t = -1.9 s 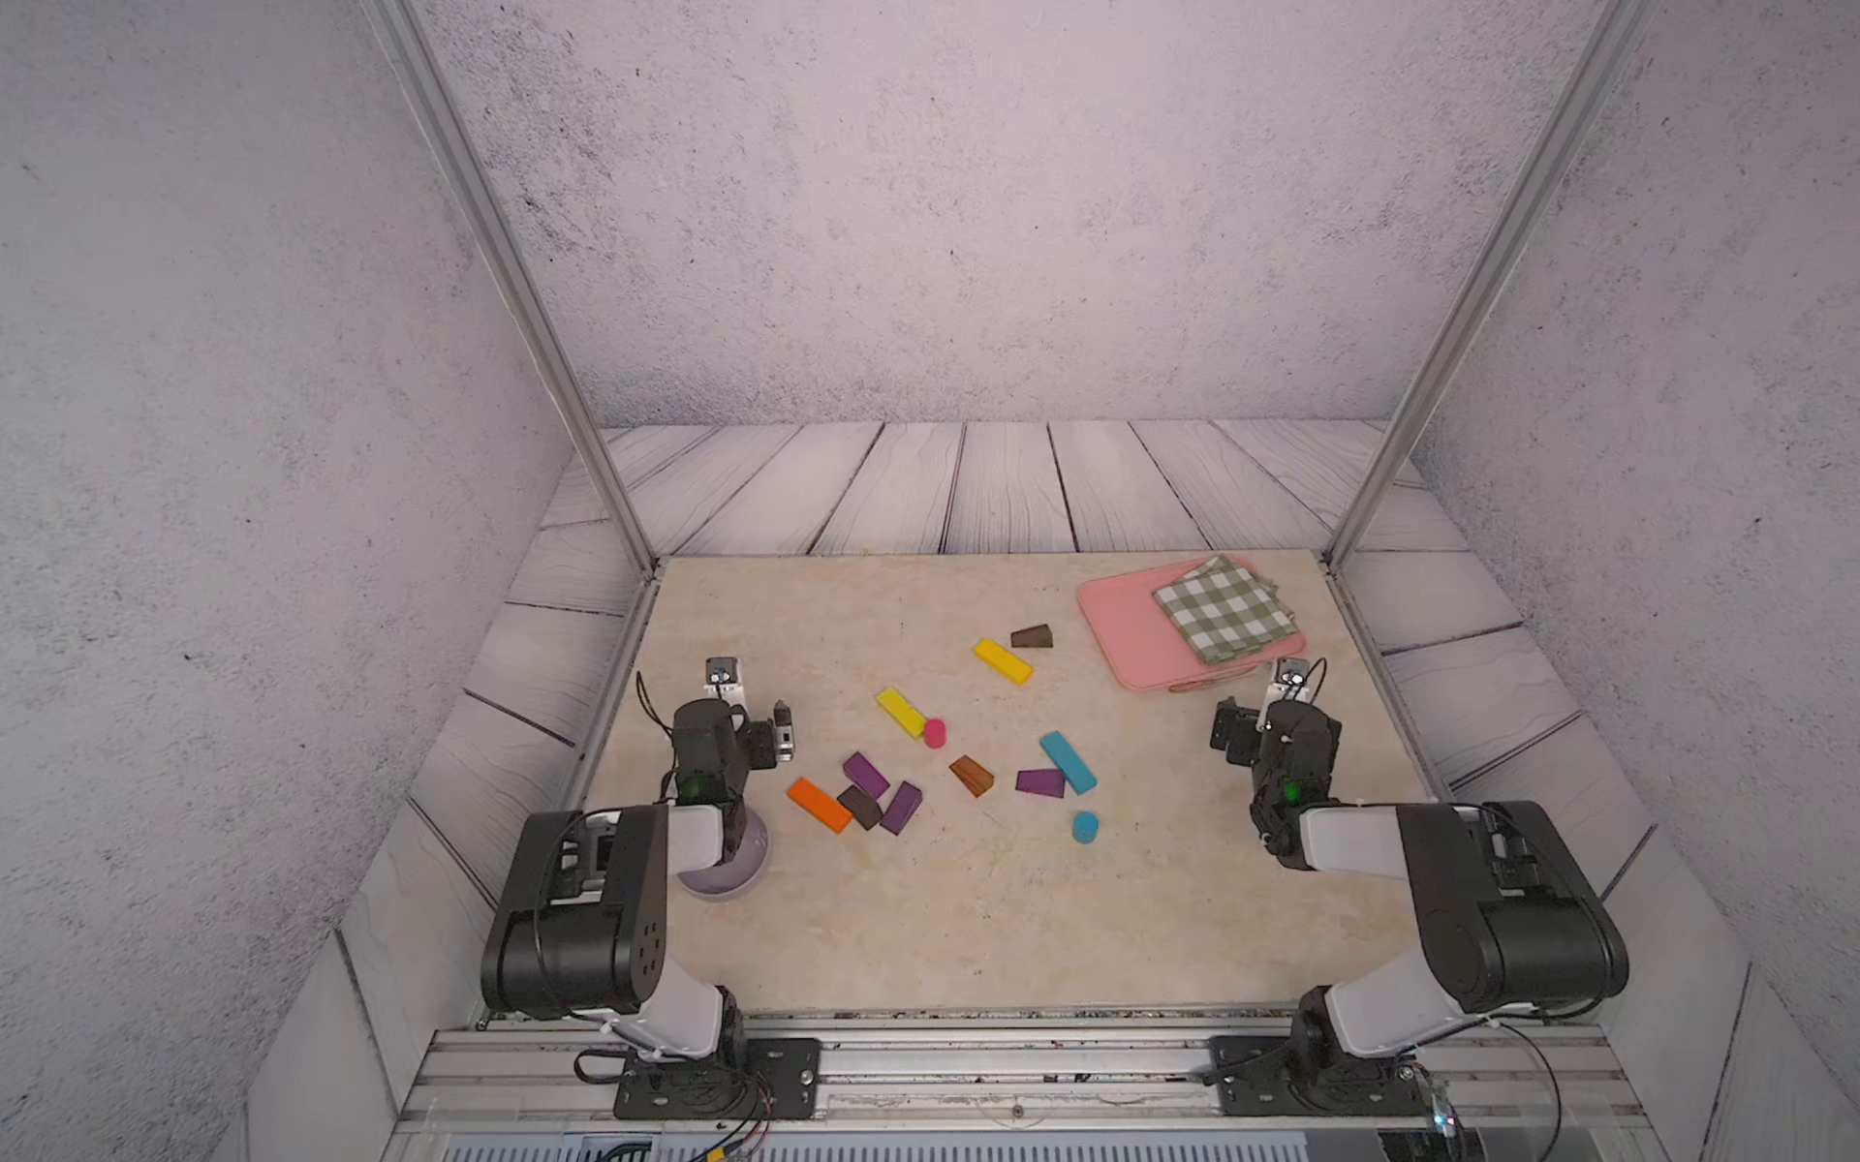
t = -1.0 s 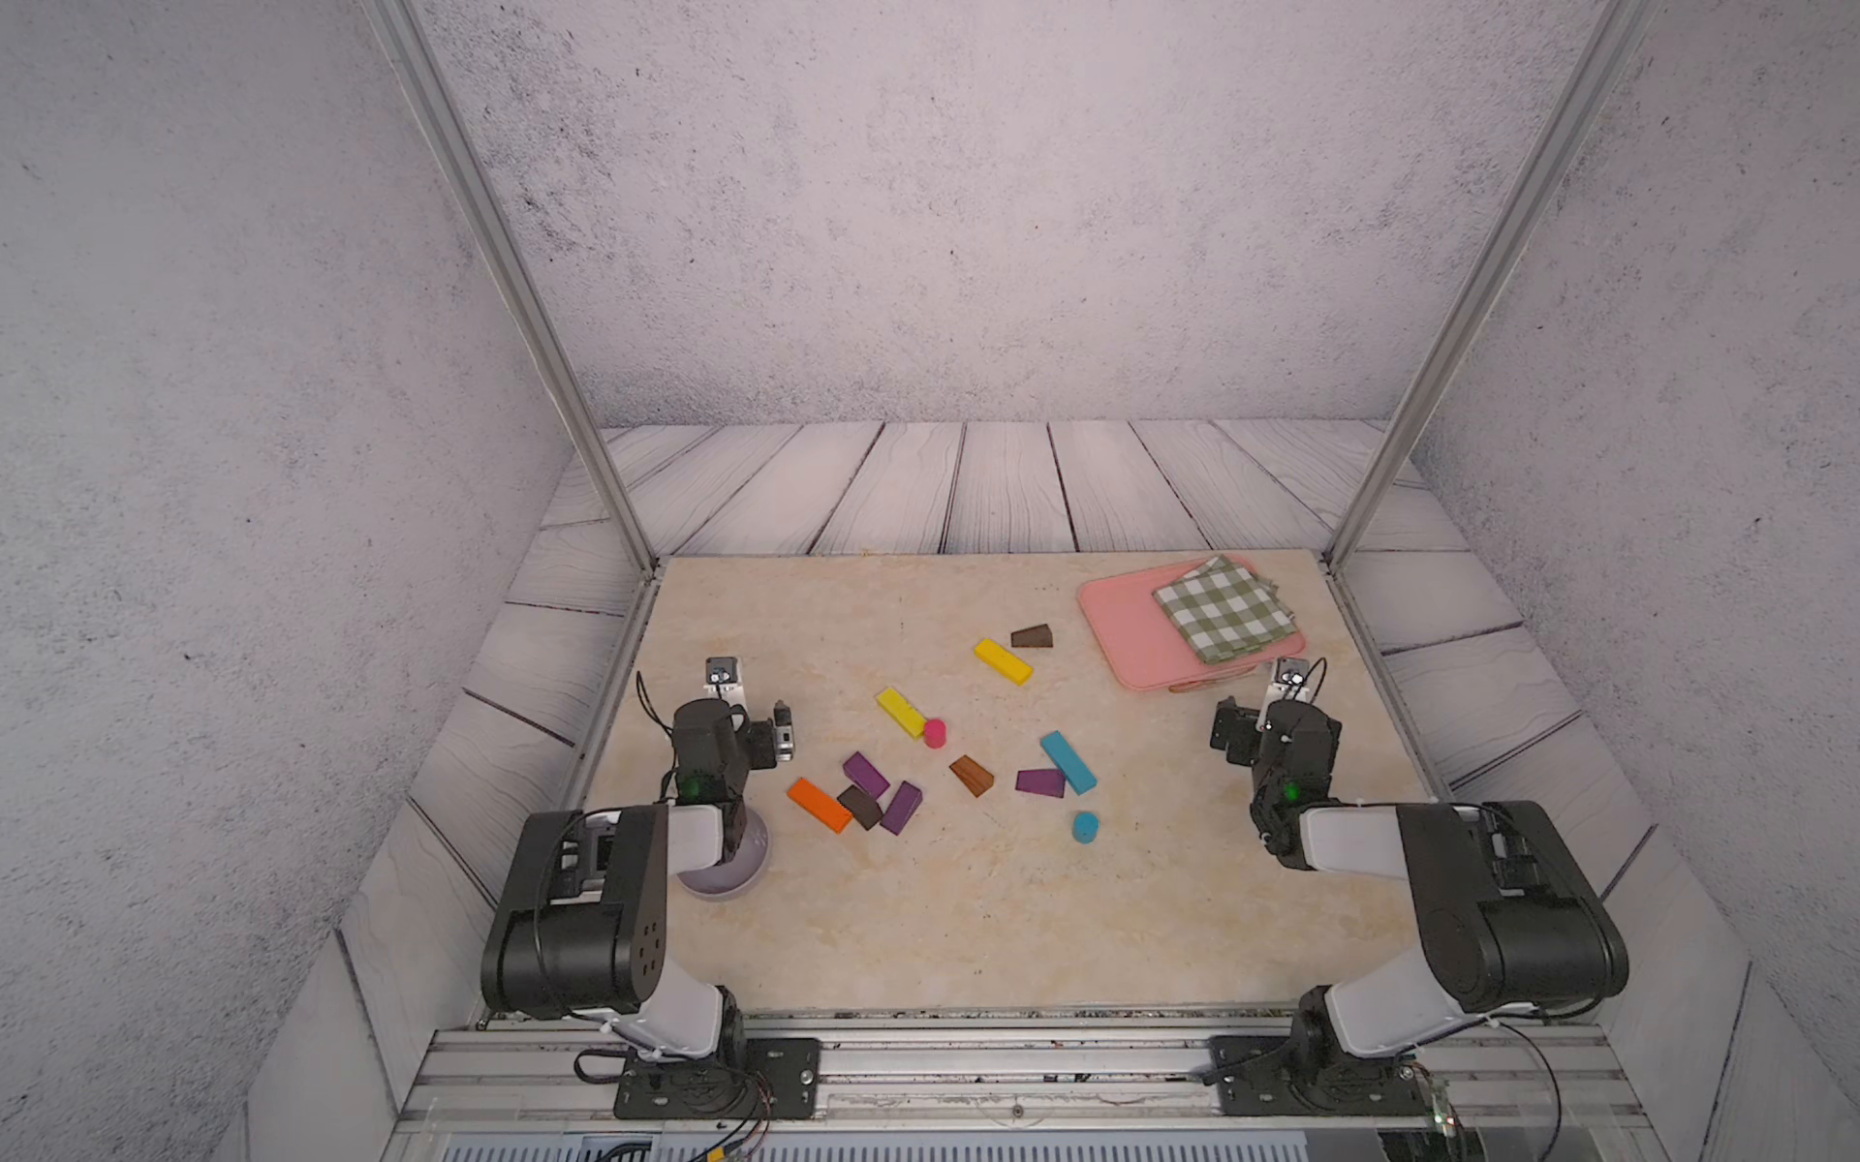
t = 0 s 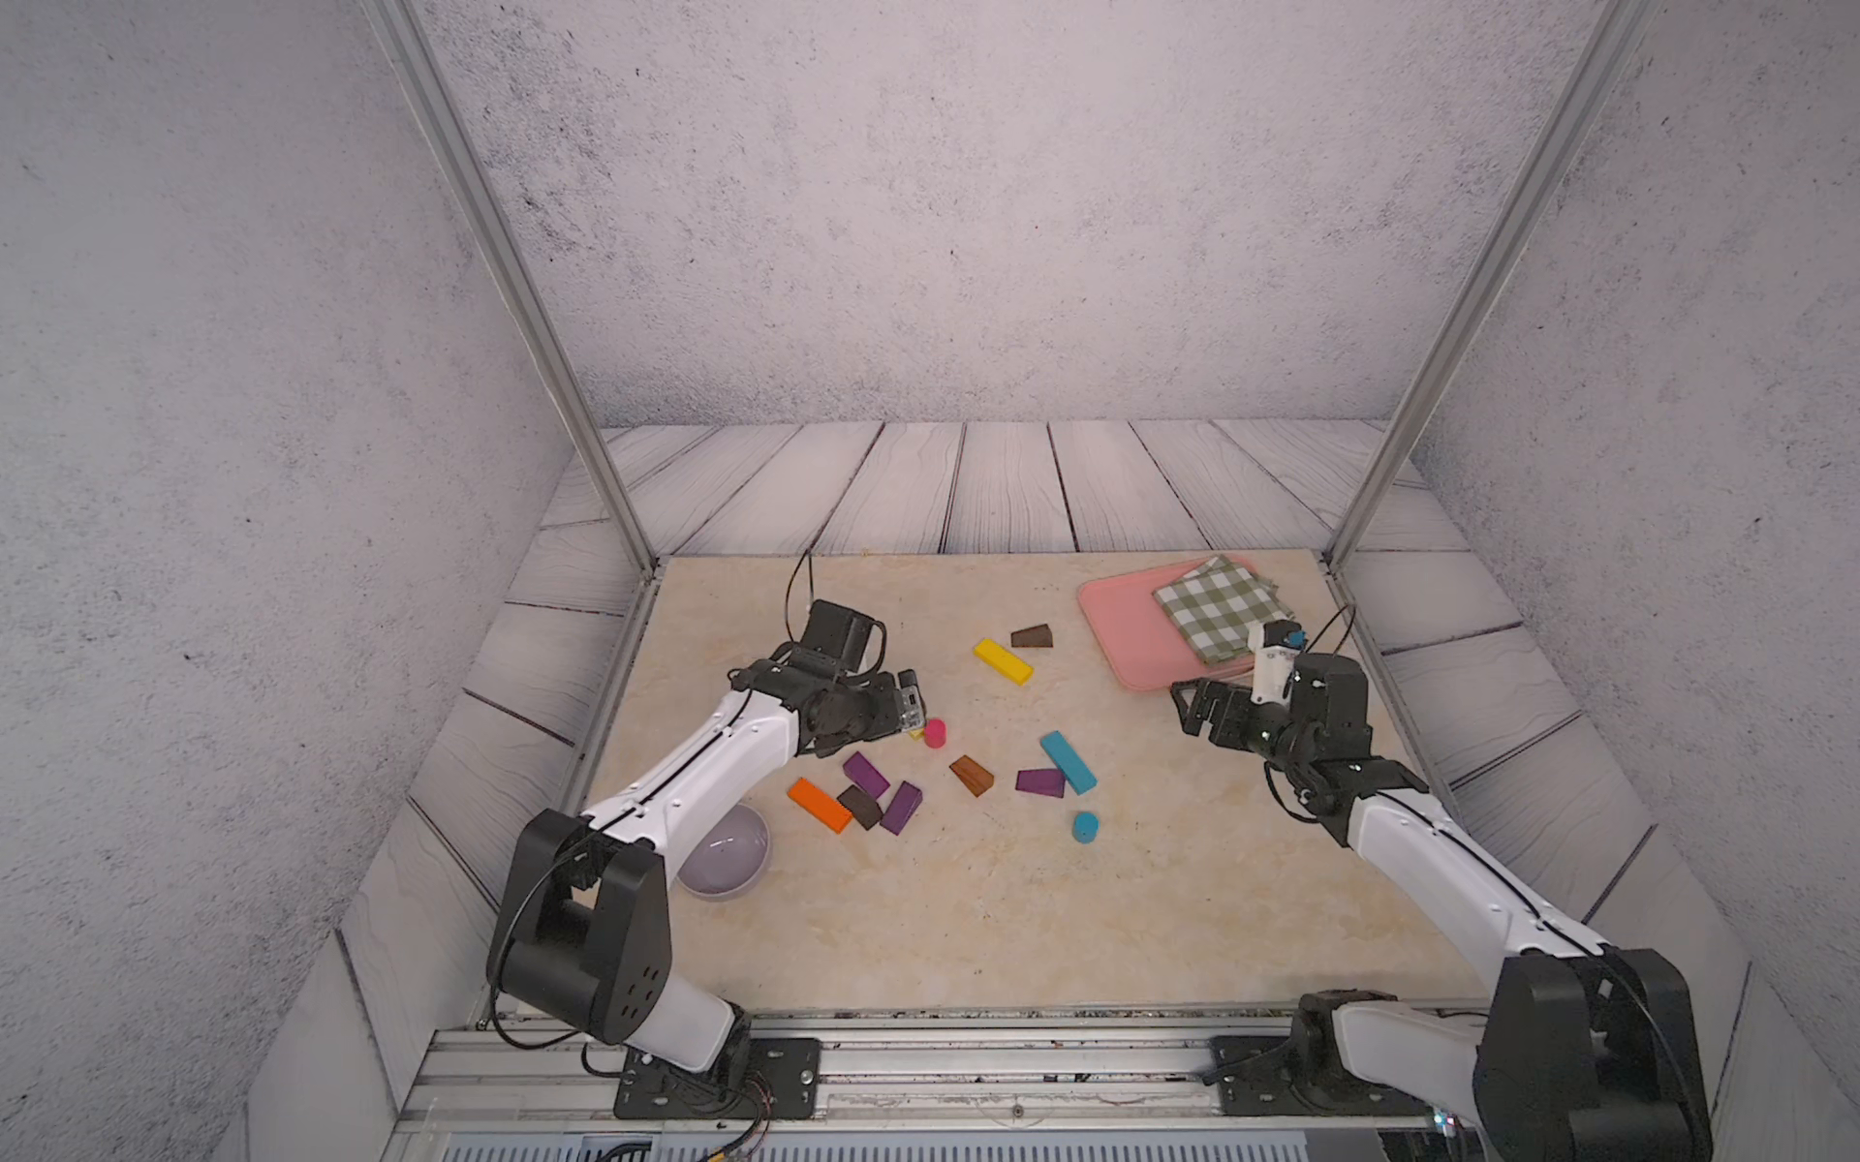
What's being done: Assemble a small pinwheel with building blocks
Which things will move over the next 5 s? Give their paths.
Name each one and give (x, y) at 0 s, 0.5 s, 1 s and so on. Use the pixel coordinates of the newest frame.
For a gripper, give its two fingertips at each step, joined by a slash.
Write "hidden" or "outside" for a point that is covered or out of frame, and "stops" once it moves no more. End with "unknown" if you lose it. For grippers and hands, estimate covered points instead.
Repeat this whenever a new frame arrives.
reddish-brown wedge block: (971, 776) (971, 776) (971, 776) (971, 776) (971, 776) (972, 774) (977, 767) (979, 761) hidden (1043, 749) hidden
robot's left gripper: (855, 729)/(921, 708) (938, 761)/(972, 760) (924, 750)/(937, 749) (897, 724)/(907, 723) (829, 701)/(864, 696) (798, 750)/(859, 727) (796, 750)/(854, 723) (833, 740)/(887, 721) (821, 742)/(876, 724) (822, 744)/(878, 726) (872, 728)/(928, 722)
robot's right gripper: (1173, 688)/(1235, 701) (1167, 706)/(1228, 719) (1167, 713)/(1228, 726) (1156, 714)/(1213, 726) (1007, 790)/(1056, 758) (949, 792)/(989, 759) (970, 793)/(1004, 765) (979, 785)/(1022, 755) (961, 772)/(1006, 741) (1005, 742)/(1047, 728) (1044, 760)/(1093, 746)

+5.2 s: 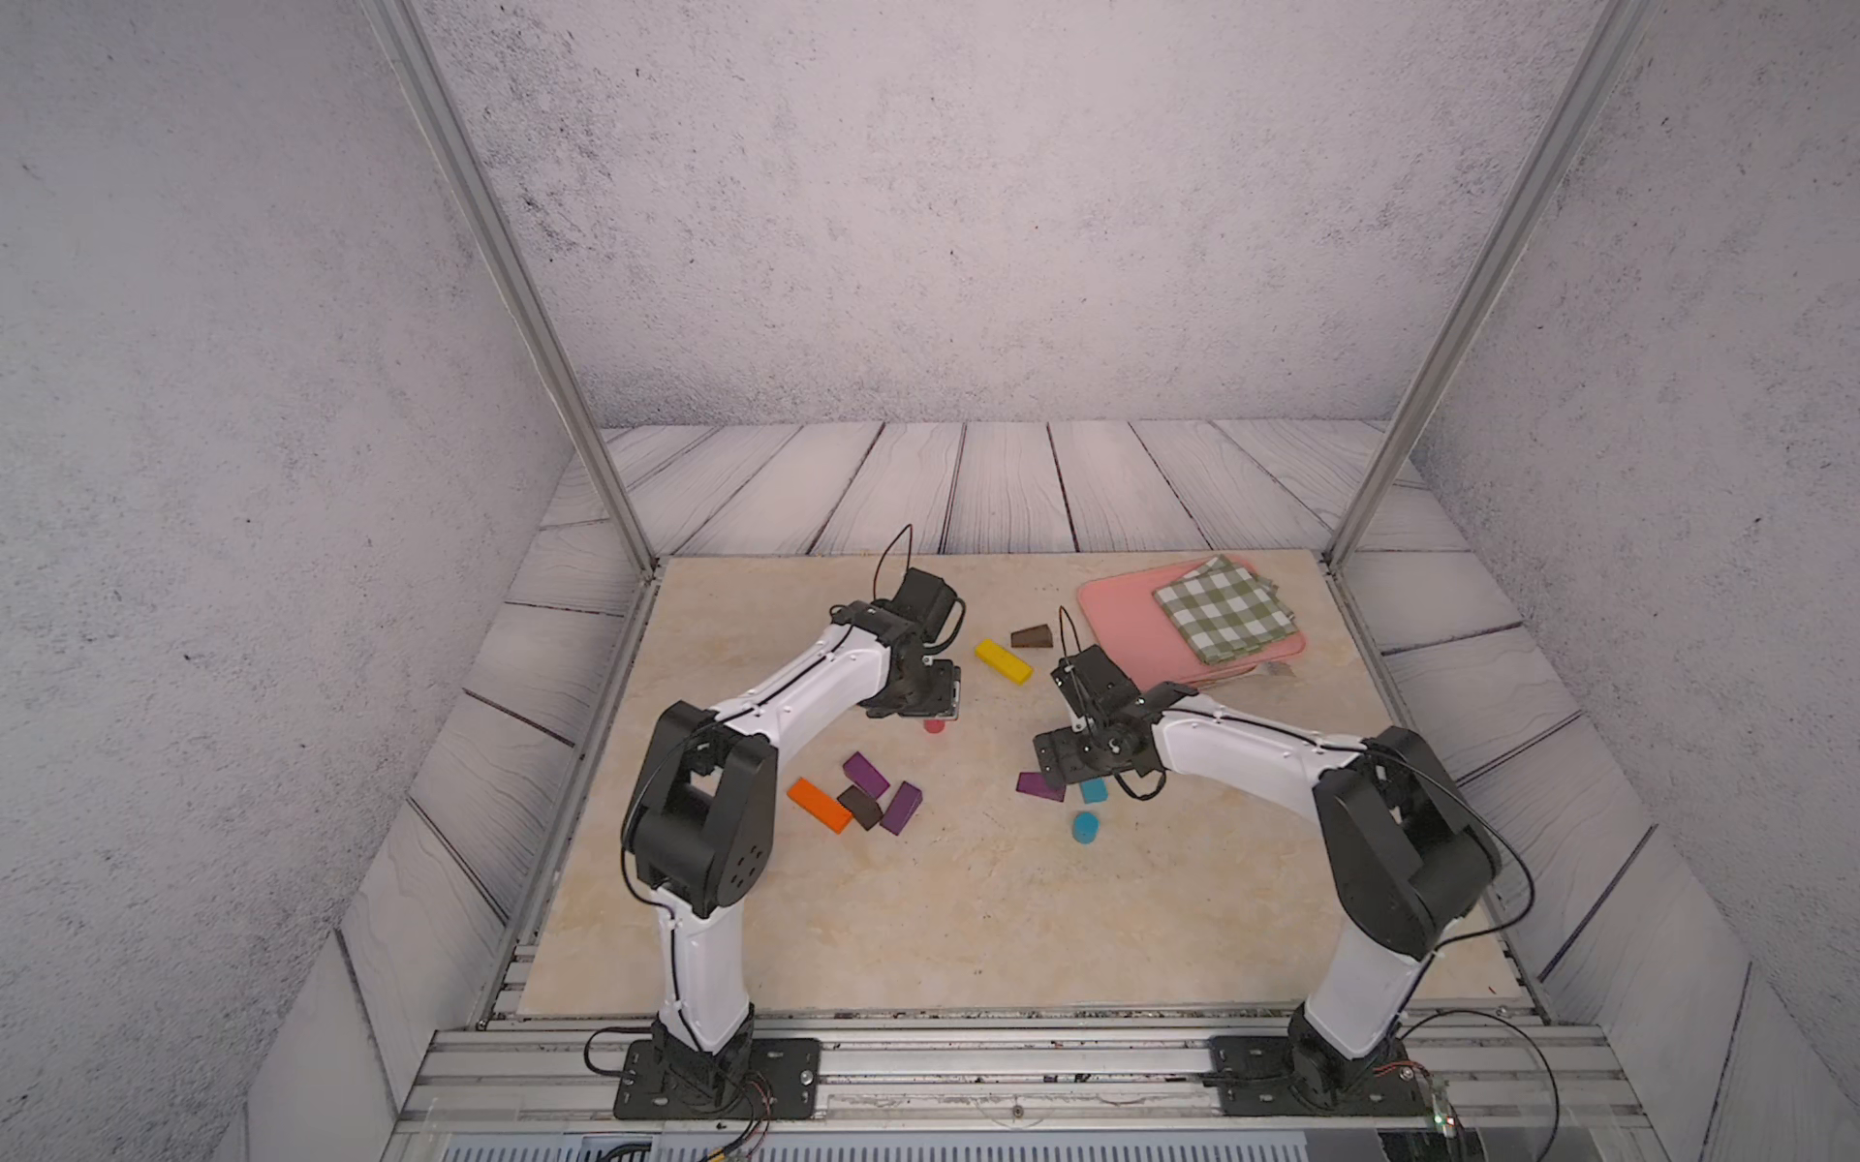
robot's left gripper: (900, 706)/(949, 708) (918, 721)/(958, 724) (925, 721)/(947, 721) (913, 733)/(936, 733) (915, 751)/(937, 750) (917, 750)/(940, 750) (911, 753)/(951, 753) (859, 731)/(932, 729) (880, 795)/(937, 809) (888, 794)/(922, 801) (897, 796)/(920, 798)
robot's right gripper: (1047, 765)/(1112, 747) (1076, 774)/(1146, 754) (1084, 776)/(1154, 755) (1083, 780)/(1153, 759) (1083, 784)/(1153, 763) (1083, 784)/(1153, 763) (1087, 793)/(1156, 772) (1089, 792)/(1159, 771) (1093, 797)/(1162, 775) stops

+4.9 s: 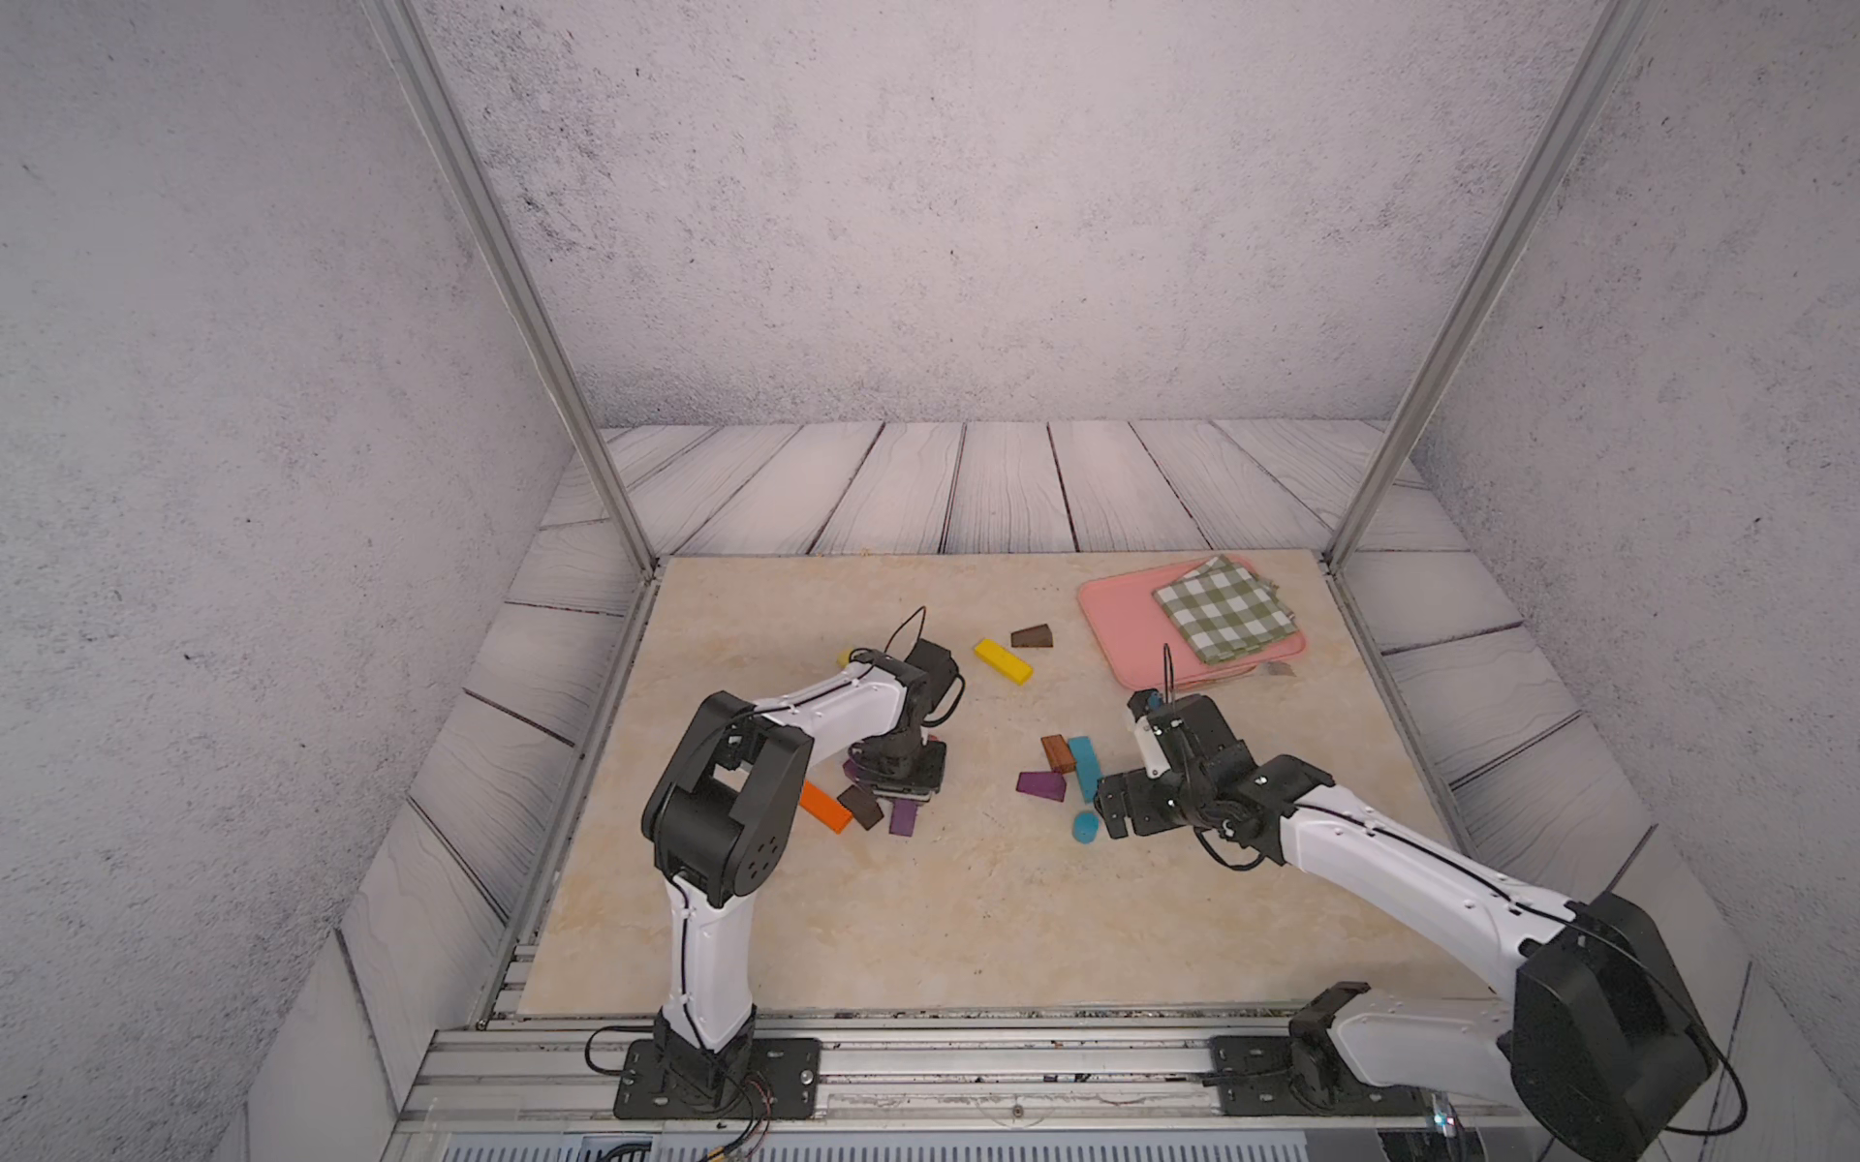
purple wedge block: (904, 813) (940, 737) (978, 704) (982, 706) (982, 706) hidden hidden hidden hidden hidden hidden
robot's left gripper: (897, 798)/(920, 801) (943, 709)/(960, 697) (974, 697)/(987, 682) (982, 704)/(994, 690) (912, 711)/(944, 664) (782, 769)/(819, 713) (782, 773)/(820, 718) (786, 773)/(823, 718) (788, 775)/(824, 721) (790, 775)/(826, 721) (805, 766)/(848, 716)
robot's right gripper: (1097, 801)/(1167, 785) (1005, 779)/(1046, 758) (982, 756)/(1010, 743) (985, 722)/(1002, 717) (986, 720)/(996, 717) (925, 705)/(934, 700) (903, 701)/(912, 696) (900, 719)/(909, 714) (901, 725)/(910, 720) (895, 732)/(922, 717) (911, 744)/(955, 720)

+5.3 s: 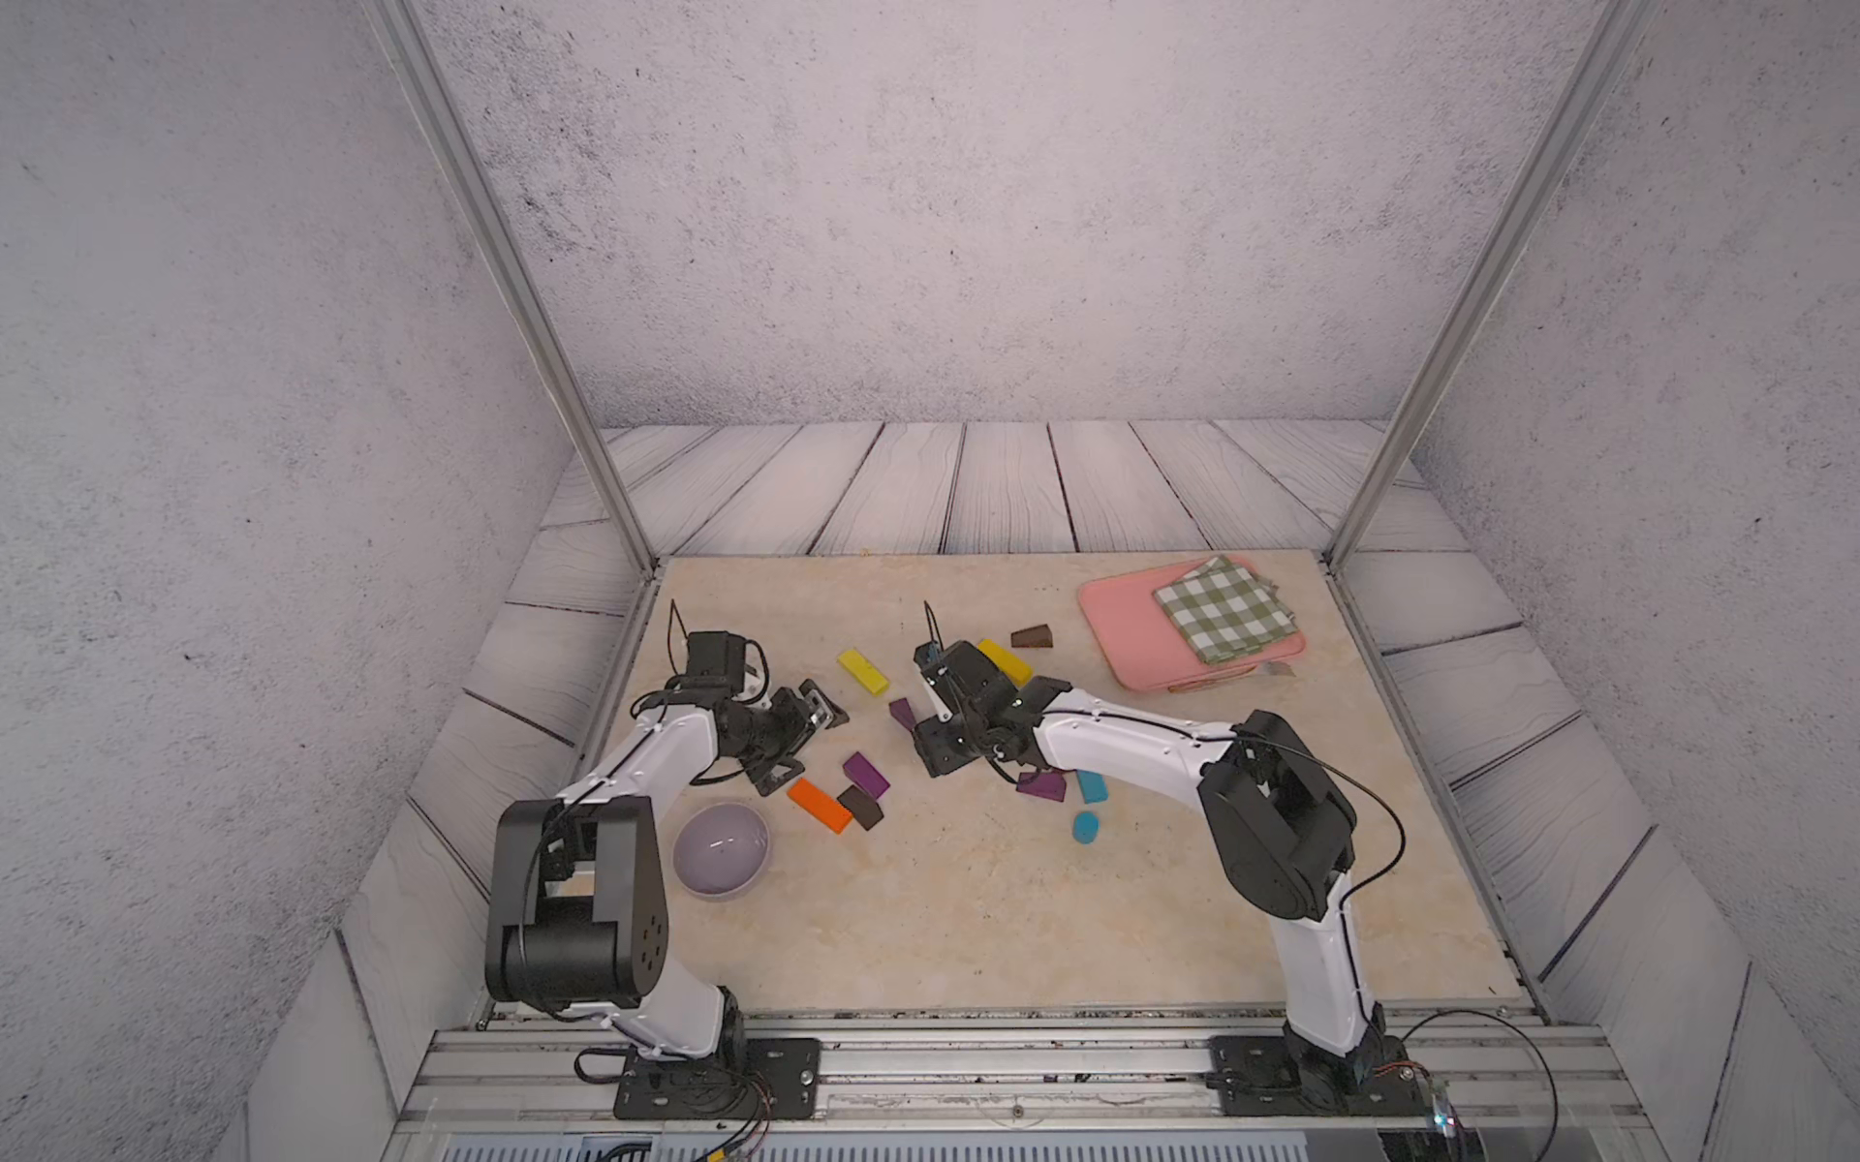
robot's left gripper: (803, 766)/(847, 717) (800, 766)/(844, 716) (801, 767)/(844, 718) (800, 769)/(843, 720) (825, 767)/(872, 740) (812, 771)/(877, 744) (800, 768)/(867, 742) (798, 768)/(865, 743) (798, 769)/(865, 744) (794, 762)/(862, 737) (837, 730)/(901, 703)
robot's right gripper: (916, 747)/(958, 726) (917, 750)/(945, 736) (916, 745)/(936, 735) (912, 757)/(951, 737) (985, 756)/(1038, 730) (1049, 753)/(1083, 746) (1039, 761)/(1072, 755) (1049, 763)/(1085, 756) (1041, 762)/(1074, 756) (1039, 764)/(1062, 761) (984, 761)/(1001, 761)

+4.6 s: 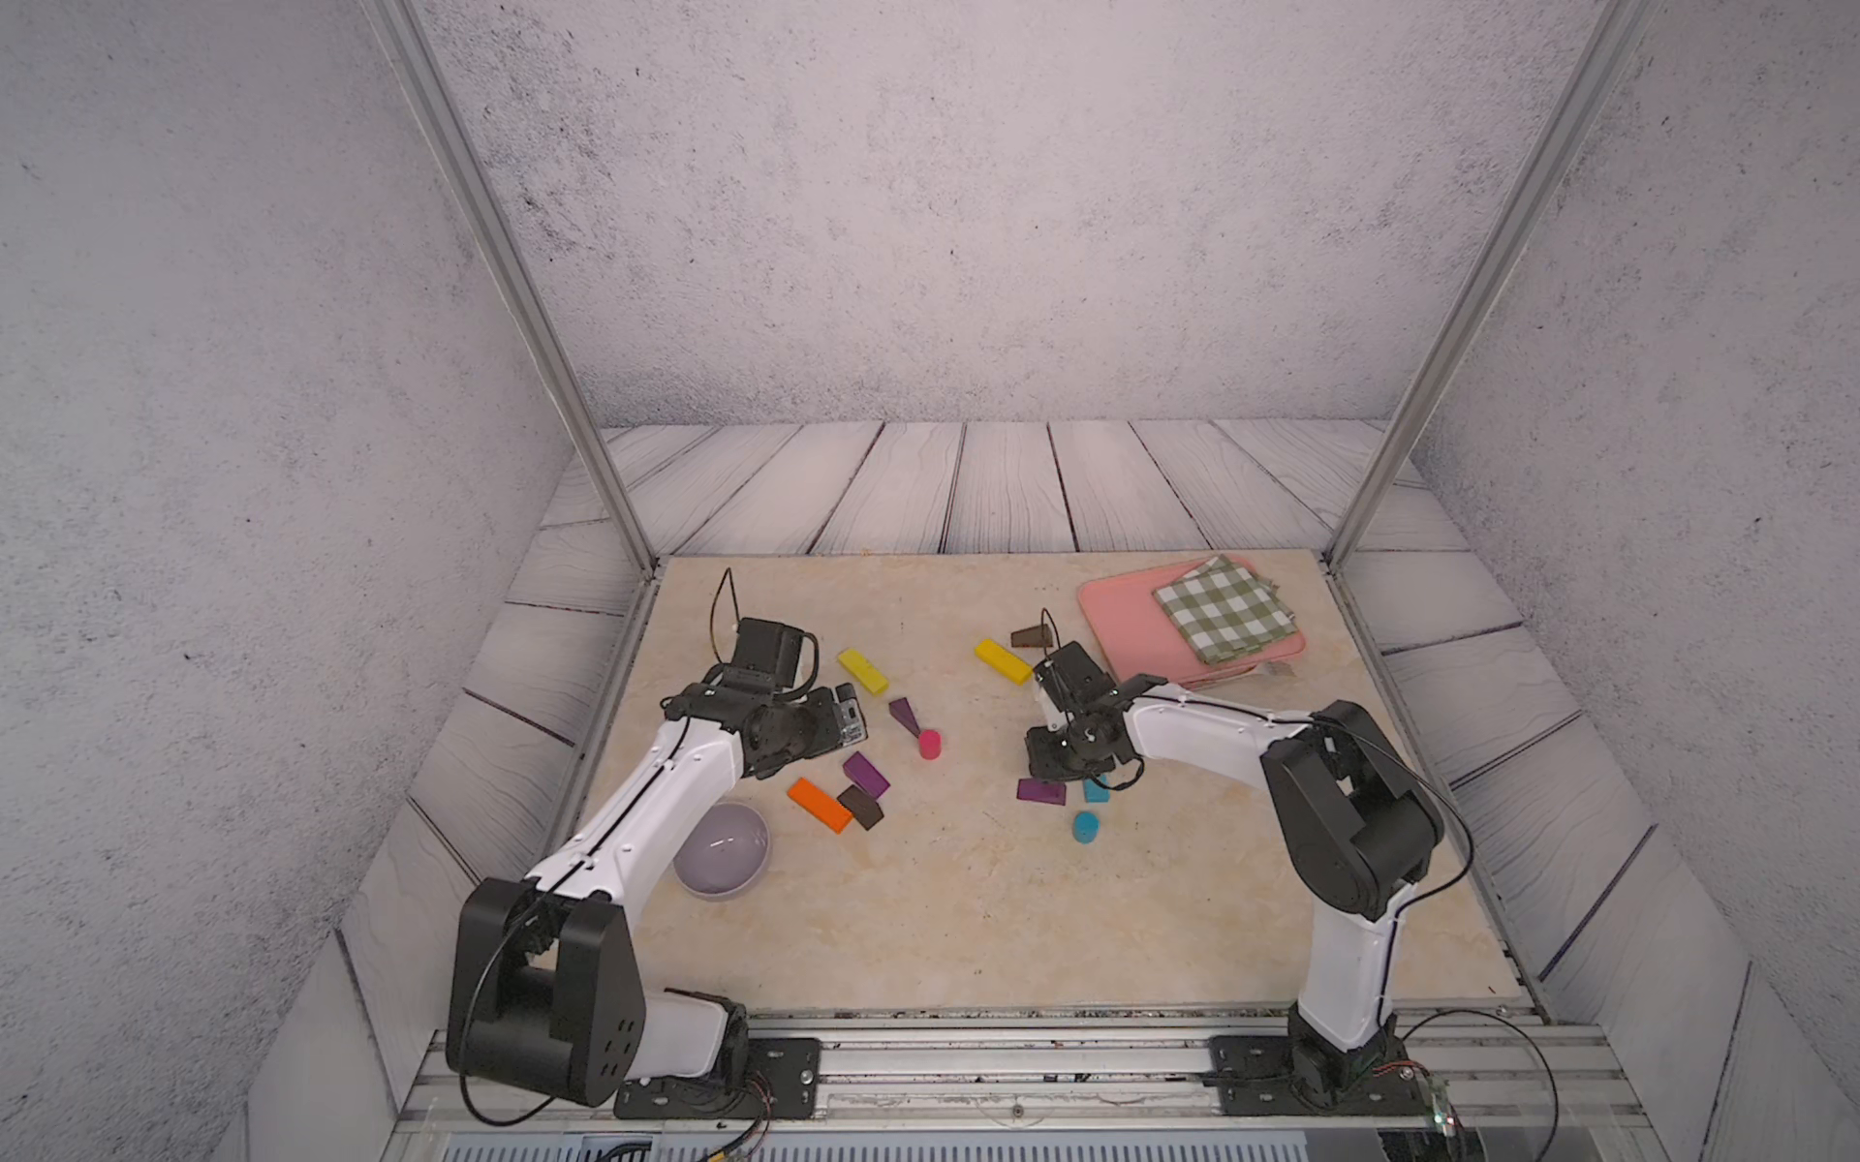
reddish-brown wedge block: hidden hidden hidden (974, 736) (942, 738) (907, 790) (906, 787) (892, 783) (878, 778) (863, 773) (883, 776)
purple wedge block: (866, 776) (866, 776) (866, 776) (866, 776) (866, 776) (866, 776) (866, 776) (861, 773) (848, 761) (831, 747) (831, 747)
robot's left gripper: (797, 748)/(864, 722) (868, 724)/(927, 697) (937, 728)/(968, 711) (955, 718)/(966, 712) (938, 722)/(950, 719) (907, 778)/(919, 781) (911, 776)/(922, 780) (898, 771)/(907, 777) (879, 765)/(888, 772) (871, 764)/(879, 771) (893, 764)/(901, 772)
robot's right gripper: (1029, 770)/(1052, 768) (973, 761)/(989, 759) (949, 740)/(962, 737) (950, 742)/(963, 739) (951, 749)/(989, 739) (1064, 761)/(1119, 749) (1076, 770)/(1134, 757) stops

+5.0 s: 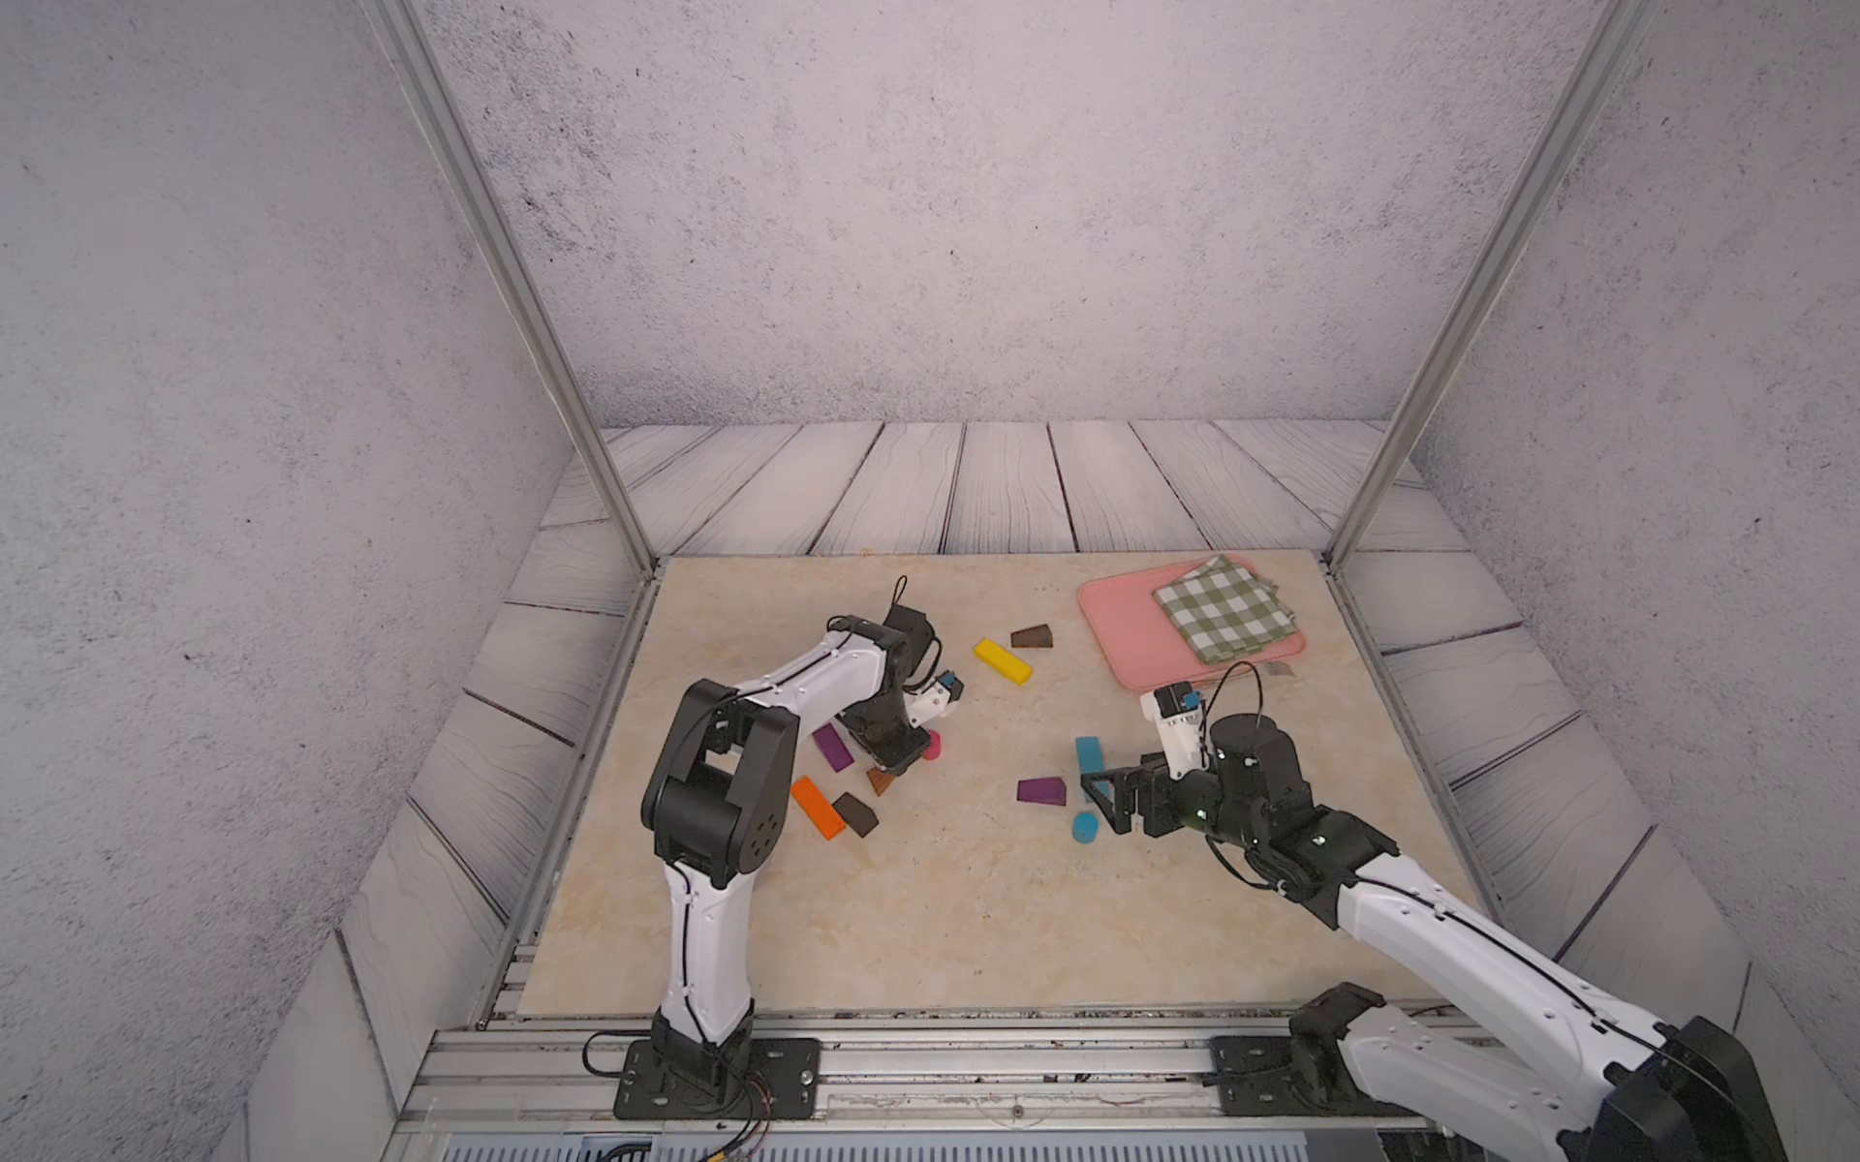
robot's left gripper: (893, 764)/(901, 772) (895, 769)/(902, 777) (896, 769)/(903, 777) (899, 766)/(906, 774) (901, 765)/(908, 772) (902, 765)/(912, 774) (897, 761)/(918, 782) (872, 728)/(922, 769) (762, 770)/(828, 747) (831, 798)/(860, 786) (855, 808)/(877, 798)
robot's right gripper: (1084, 780)/(1142, 762) (1084, 779)/(1143, 762) (1085, 782)/(1143, 764) (1085, 783)/(1143, 765) (1085, 783)/(1143, 765) (1085, 783)/(1143, 766) (1085, 785)/(1143, 767) (1086, 784)/(1145, 767) (1050, 804)/(1097, 774) (1037, 823)/(1082, 785) (1043, 828)/(1090, 789)

